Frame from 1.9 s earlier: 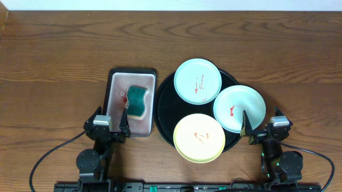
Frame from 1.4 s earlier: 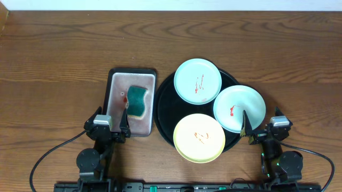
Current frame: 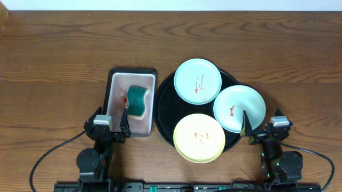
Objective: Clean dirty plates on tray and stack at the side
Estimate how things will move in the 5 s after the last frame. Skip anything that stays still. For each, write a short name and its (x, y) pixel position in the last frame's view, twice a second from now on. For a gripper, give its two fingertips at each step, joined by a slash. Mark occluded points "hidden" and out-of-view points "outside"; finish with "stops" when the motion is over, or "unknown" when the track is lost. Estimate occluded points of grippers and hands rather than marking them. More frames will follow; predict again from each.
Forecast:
green and yellow sponge: (136, 101) (136, 101) (136, 101) (136, 101) (136, 101) (136, 101) (137, 103) (136, 105) (136, 108) (136, 109) (136, 102)
yellow plate: (199, 138) (199, 138) (199, 138) (199, 138) (199, 138) (199, 138) (199, 138) (199, 138) (199, 138) (199, 138) (194, 133)
robot's left gripper: (103, 107)/(127, 110) (103, 107)/(127, 110) (104, 117)/(127, 118) (101, 118)/(125, 116) (107, 95)/(129, 94) (126, 96)/(142, 97) (130, 103)/(142, 103) (135, 103)/(136, 103) (136, 108)/(137, 108) stops
robot's right gripper: (245, 111)/(274, 108) (244, 111)/(273, 108) (241, 117)/(268, 113) (230, 118)/(254, 113) (224, 119)/(245, 115) (218, 123)/(239, 117) (218, 122)/(238, 117) (217, 125)/(236, 120) (214, 132)/(225, 131) (220, 135)/(226, 135) (215, 132)/(216, 132)

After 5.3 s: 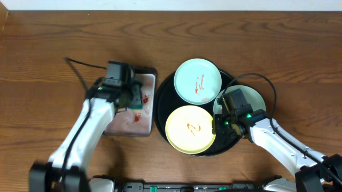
green and yellow sponge: (136, 97) (127, 78) (135, 82) (186, 111) (198, 125) (184, 119) (162, 110) (138, 101) (136, 102) stops
yellow plate: (190, 130) (190, 128) (190, 128) (190, 128) (190, 128) (189, 126) (188, 126) (187, 126) (199, 114) (204, 106) (206, 100)
robot's left gripper: (135, 94)/(136, 94) (124, 76)/(125, 76) (127, 76)/(129, 76) (188, 113)/(189, 113) (200, 130)/(201, 130) (181, 120)/(183, 120) (160, 103)/(162, 103) (137, 99)/(140, 98) (128, 101)/(145, 99) (127, 97)/(145, 94) (133, 99)/(136, 99)
robot's right gripper: (214, 126)/(214, 126) (214, 124)/(214, 124) (214, 124)/(214, 124) (214, 124)/(214, 124) (215, 125)/(215, 125) (213, 126)/(213, 126) (207, 129)/(215, 129) (210, 129)/(210, 129) (225, 109)/(225, 109) (228, 103)/(228, 103) (231, 98)/(231, 98)

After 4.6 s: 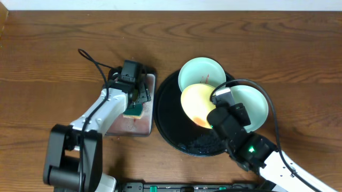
yellow plate: (203, 106) (207, 98) (208, 98) (208, 97) (213, 89) (224, 82) (260, 87) (300, 96) (296, 100) (293, 103) (293, 103)
mint green plate: (242, 109) (242, 109) (242, 109) (242, 109) (242, 109) (242, 109) (242, 109) (242, 109) (241, 109) (240, 108) (230, 108)
robot's left gripper: (126, 97)/(145, 94) (134, 98)/(136, 98) (125, 100)/(144, 98) (134, 106)/(136, 105) (126, 105)/(142, 104) stops
robot's right gripper: (228, 102)/(228, 102) (232, 98)/(232, 98) (232, 97)/(232, 97) (232, 97)/(232, 97) (238, 89)/(238, 89) (240, 85)/(240, 85) (295, 86)/(295, 86) (315, 115)/(315, 116) (272, 98)/(282, 104) (257, 108)/(260, 110) (260, 105)/(260, 105)

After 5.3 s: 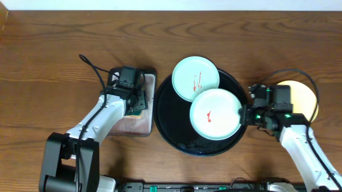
green and yellow sponge: (135, 104) (135, 104) (136, 101) (134, 94) (130, 86) (128, 80) (129, 82) (133, 99) (178, 112) (203, 123) (207, 121)
mint green plate: (216, 114) (208, 116) (208, 116) (208, 116) (208, 116) (208, 116) (208, 116) (208, 116) (209, 123) (210, 128) (209, 128)
robot's left gripper: (126, 103)/(143, 101) (130, 102)/(141, 101) (134, 105)/(135, 105) (129, 88)/(130, 88) (126, 83)/(127, 83) (127, 77)/(127, 77) (127, 77)/(128, 77) (133, 97)/(134, 97) (173, 102)/(174, 102) (211, 130)/(213, 131) (199, 116)/(201, 116)
robot's right gripper: (239, 112)/(239, 112) (231, 113)/(231, 113) (231, 113)/(231, 113) (231, 113)/(231, 113) (231, 113)/(231, 113) (232, 113)/(232, 113) (232, 113)/(232, 113) (232, 113)/(232, 113) (232, 121)/(232, 121) (232, 126)/(232, 126) (232, 126)/(232, 126)

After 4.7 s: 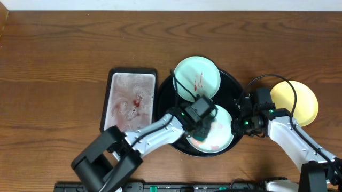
green and yellow sponge: (203, 127) (211, 117) (199, 118) (176, 113) (149, 103) (141, 102) stops
mint green plate: (209, 128) (209, 127) (209, 127) (209, 127) (209, 127) (214, 121) (218, 108) (219, 97) (222, 91) (263, 89) (286, 99)
robot's left gripper: (203, 128)/(204, 128) (215, 121)/(216, 121) (202, 120)/(203, 121) (179, 112)/(180, 112) (144, 97)/(146, 97) (132, 98)/(147, 97) stops
robot's right gripper: (232, 127)/(232, 127) (232, 126)/(232, 126) (232, 127)/(232, 127) (229, 125)/(234, 125) (231, 125)/(231, 125) (233, 122)/(233, 122) (244, 102)/(244, 102) (234, 91)/(234, 91) (241, 88)/(241, 88) (287, 93)/(287, 93) (312, 116)/(312, 116)

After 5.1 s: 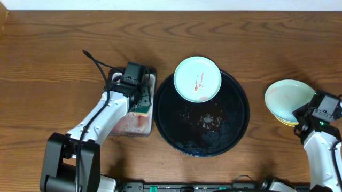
green and yellow sponge: (141, 102) (141, 102) (141, 102) (141, 102) (141, 102) (141, 102) (140, 102) (138, 102) (138, 102) (134, 102) (130, 98)
mint green plate: (197, 79) (197, 79) (197, 79) (197, 79) (200, 98) (199, 105) stops
robot's left gripper: (131, 99)/(147, 98) (131, 99)/(147, 98) (131, 99)/(147, 98) (131, 99)/(147, 98) (131, 99)/(147, 98) (132, 98)/(148, 97) (141, 102)/(143, 102) (130, 99)/(144, 97) (137, 100)/(139, 100) (133, 93)/(135, 93) (127, 95)/(128, 95)
robot's right gripper: (311, 117)/(311, 117) (281, 77)/(291, 84) (231, 78)/(244, 77) (217, 81)/(224, 81) (223, 92)/(223, 92) (221, 99)/(221, 99) stops

